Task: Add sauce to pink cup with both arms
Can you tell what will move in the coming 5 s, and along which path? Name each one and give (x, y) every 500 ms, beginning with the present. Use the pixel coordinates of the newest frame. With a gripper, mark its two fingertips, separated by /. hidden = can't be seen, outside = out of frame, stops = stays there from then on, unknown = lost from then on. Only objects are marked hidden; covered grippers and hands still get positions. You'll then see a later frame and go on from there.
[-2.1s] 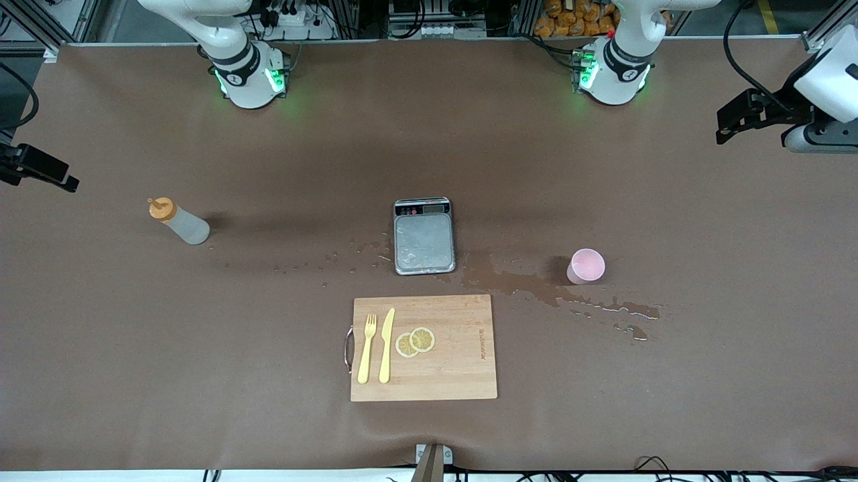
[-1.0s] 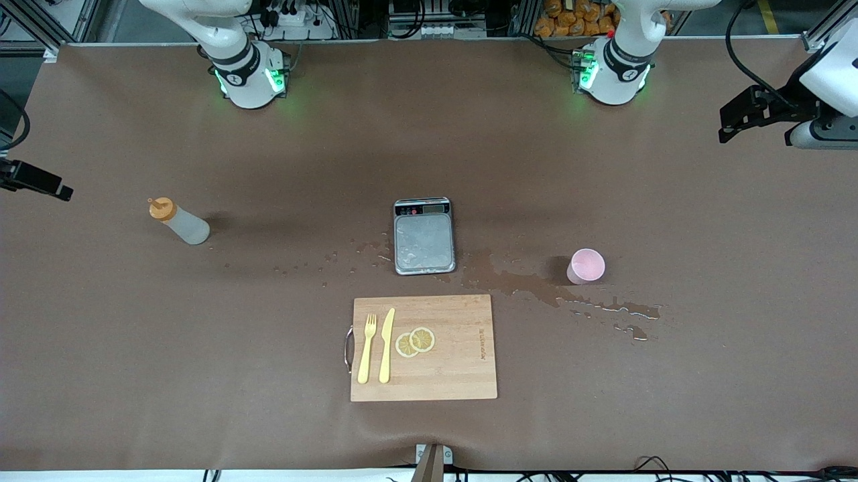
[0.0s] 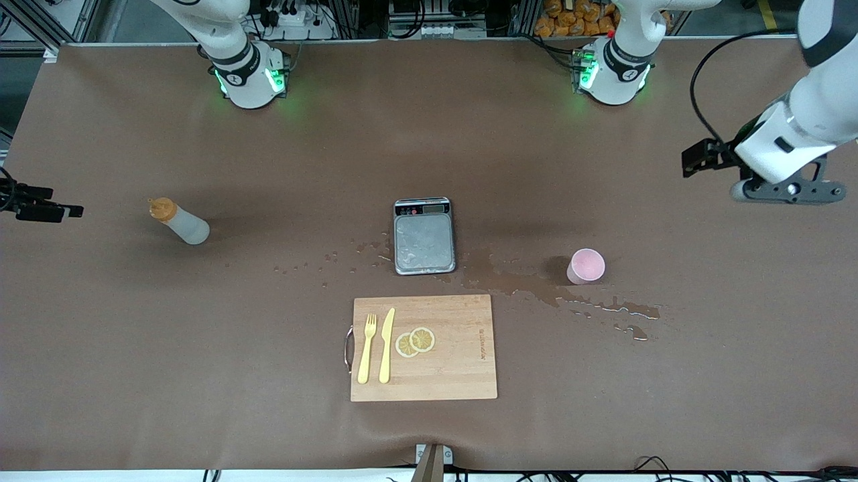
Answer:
pink cup: (586, 266) (586, 266) (586, 266) (586, 266) (586, 266) (585, 266) (581, 266) (575, 266) (569, 265) (534, 255) (486, 239)
robot's left gripper: (687, 173)/(739, 175) (649, 222)/(696, 225) (622, 244)/(665, 248) (604, 249)/(643, 254) (593, 253)/(630, 258) (586, 260)/(623, 265) (586, 264)/(612, 268) (597, 267)/(599, 267) (590, 271)/(592, 271) (537, 253)/(539, 253) (474, 224)/(475, 224)
robot's right gripper: (53, 194)/(81, 211) (86, 201)/(105, 219) (114, 206)/(127, 225) (136, 205)/(142, 232) (150, 204)/(154, 233) (162, 206)/(166, 235) (165, 204)/(169, 233) (177, 207)/(183, 236) (185, 212)/(189, 229) (182, 215)/(186, 228) (174, 216)/(179, 230)

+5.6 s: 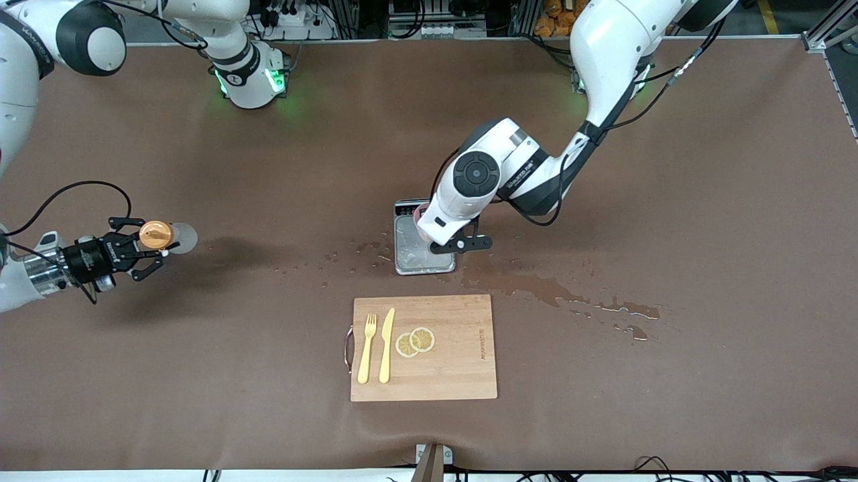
sauce bottle with orange cap: (169, 237) (187, 235) (205, 232) (236, 233) (261, 231) (284, 230) (307, 228) (324, 225) (336, 224) stops
pink cup: (429, 221) (420, 229) (412, 237) stops
robot's left gripper: (442, 221)/(443, 220) (429, 228)/(430, 228) (423, 233)/(426, 233) (406, 238)/(435, 234) (449, 247)/(490, 238) (565, 251)/(611, 244) (644, 219)/(694, 216) (715, 174)/(769, 173) (724, 163)/(781, 162) (716, 162)/(773, 161) (715, 161)/(772, 162)
robot's right gripper: (173, 226)/(180, 242) (187, 220)/(196, 237) (210, 218)/(218, 235) (234, 219)/(241, 236) (256, 216)/(261, 234) (286, 214)/(287, 232) (300, 211)/(299, 228) (315, 210)/(313, 226) (324, 207)/(321, 223) stops

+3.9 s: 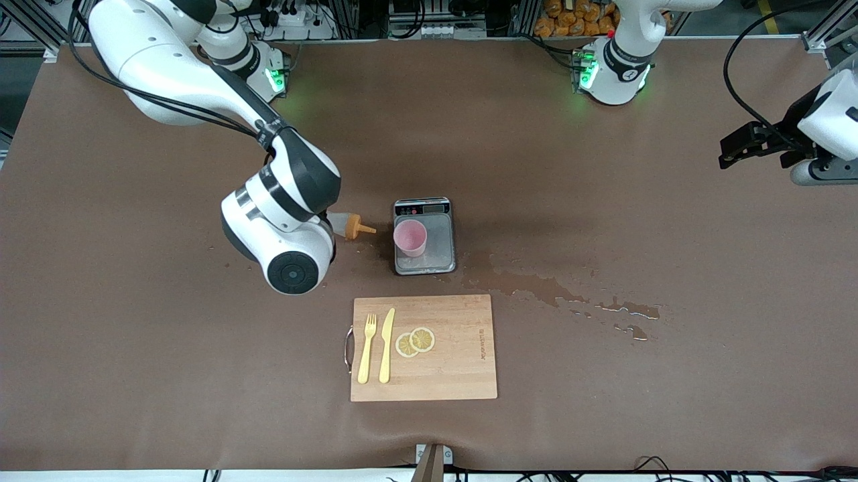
sauce bottle with orange cap: (335, 224) (339, 224) (341, 225) (340, 225) (345, 224) (322, 225) (298, 227) (281, 225) (250, 218) (178, 231) (182, 234)
robot's right gripper: (321, 207)/(319, 223) (327, 207)/(324, 223) (328, 208)/(325, 223) (327, 208)/(324, 224) (334, 212)/(331, 227) (337, 214)/(333, 229) (301, 216)/(301, 231) (270, 213)/(274, 229) (241, 213)/(251, 227) (177, 223)/(187, 235) (181, 225)/(188, 235)

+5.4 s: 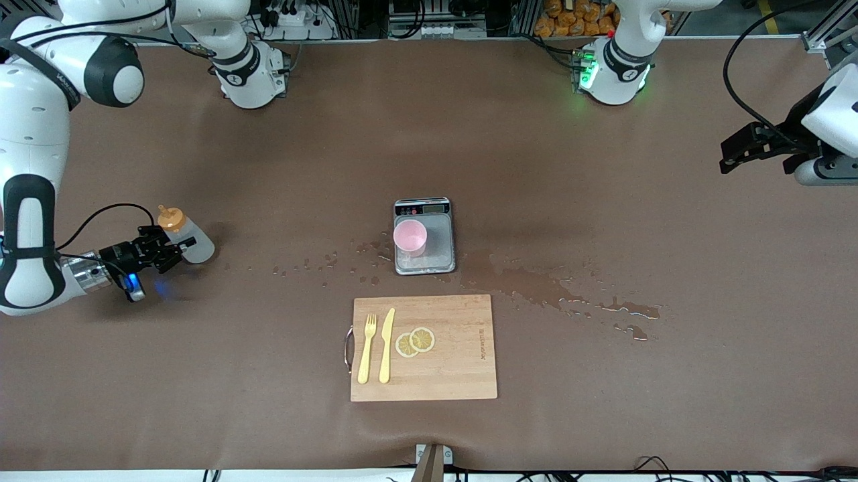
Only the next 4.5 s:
robot's right gripper: (190, 229)/(195, 239) (191, 229)/(195, 240) (172, 229)/(183, 256) (144, 236)/(158, 266) (106, 229)/(129, 258) (90, 208)/(128, 232) (58, 170)/(102, 189) (44, 125)/(95, 138) (70, 152)/(121, 162) (54, 157)/(107, 166)

